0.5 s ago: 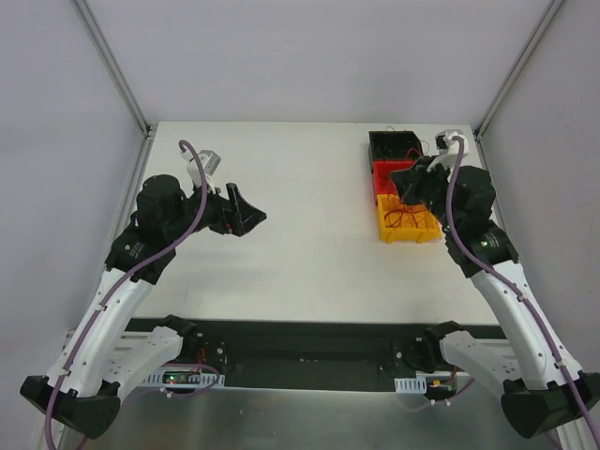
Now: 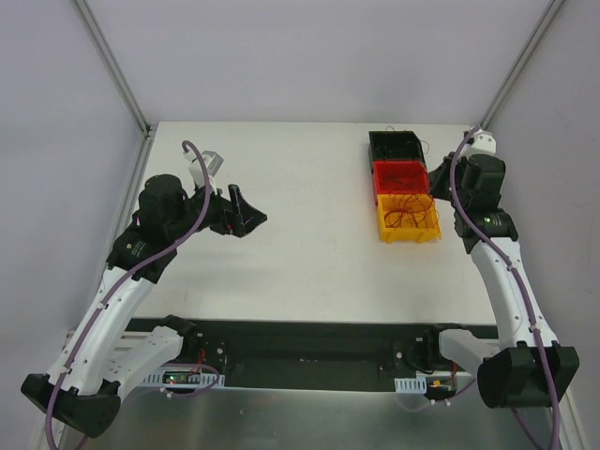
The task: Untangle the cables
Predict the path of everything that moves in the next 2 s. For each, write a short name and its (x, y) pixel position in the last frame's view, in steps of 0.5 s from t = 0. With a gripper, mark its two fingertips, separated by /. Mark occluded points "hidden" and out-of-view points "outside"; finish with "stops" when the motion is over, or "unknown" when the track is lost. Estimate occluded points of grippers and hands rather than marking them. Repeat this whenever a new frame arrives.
robot's right gripper: (430, 174)/(430, 174) (415, 199)/(415, 199) (402, 209)/(402, 209) (403, 201)/(419, 210) (401, 201)/(430, 204)

